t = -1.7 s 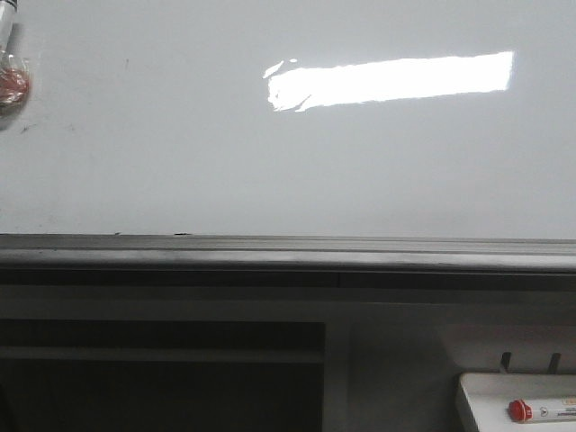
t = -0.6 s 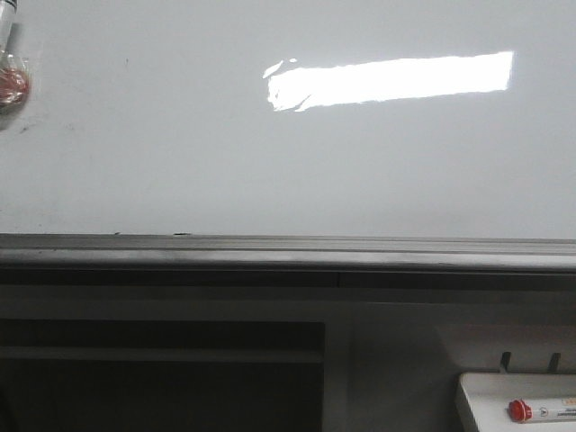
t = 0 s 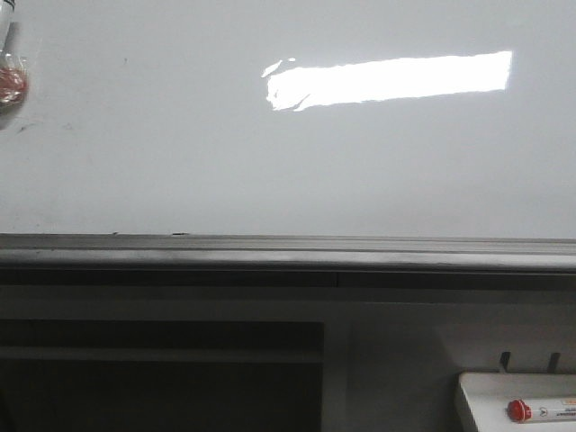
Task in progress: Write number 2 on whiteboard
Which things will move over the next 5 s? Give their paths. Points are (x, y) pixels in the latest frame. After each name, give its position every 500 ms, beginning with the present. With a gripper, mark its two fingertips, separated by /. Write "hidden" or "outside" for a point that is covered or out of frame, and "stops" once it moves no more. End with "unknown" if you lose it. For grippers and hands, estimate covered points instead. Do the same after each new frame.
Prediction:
white marker with taped red magnet: (5, 72) (5, 72) (5, 72) (14, 56) hidden hidden hidden (63, 0) (72, 0) (151, 2) (231, 3)
black gripper: outside outside (3, 92)/(0, 65) (21, 100)/(6, 43) outside outside outside (121, 5)/(101, 0) outside outside outside

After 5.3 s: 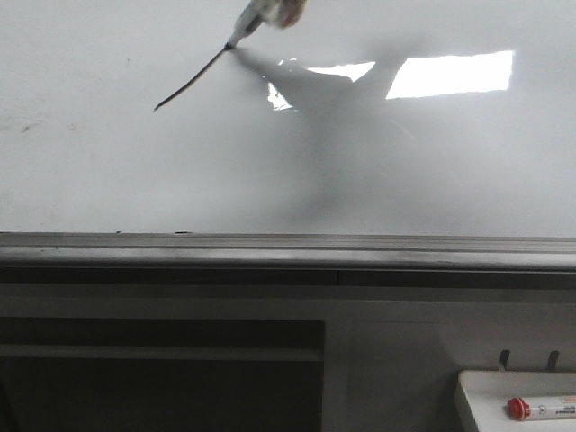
white marker with taped red magnet: (277, 4) (376, 8) (302, 95) (332, 135) (527, 86) hidden hidden hidden hidden hidden (51, 61)
black gripper: outside (383, 1)/(376, 0) (301, 85)/(297, 38) (326, 121)/(349, 27) (536, 63)/(556, 38) outside outside outside outside outside (70, 85)/(68, 36)

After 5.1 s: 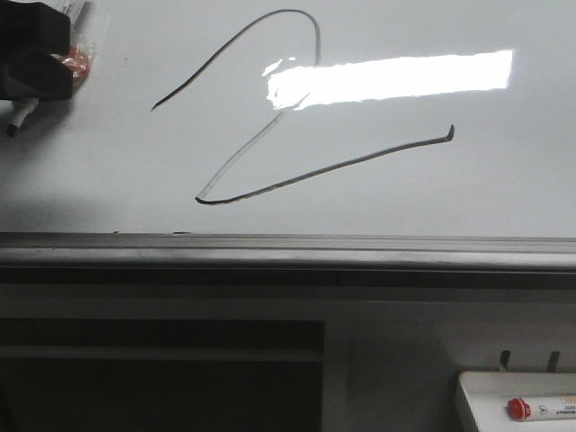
white marker with taped red magnet: (51, 61) (49, 61) (43, 65) stops
black gripper: (70, 85)/(68, 36) (81, 74)/(79, 34) (78, 42)/(58, 13) outside outside outside outside outside outside outside outside

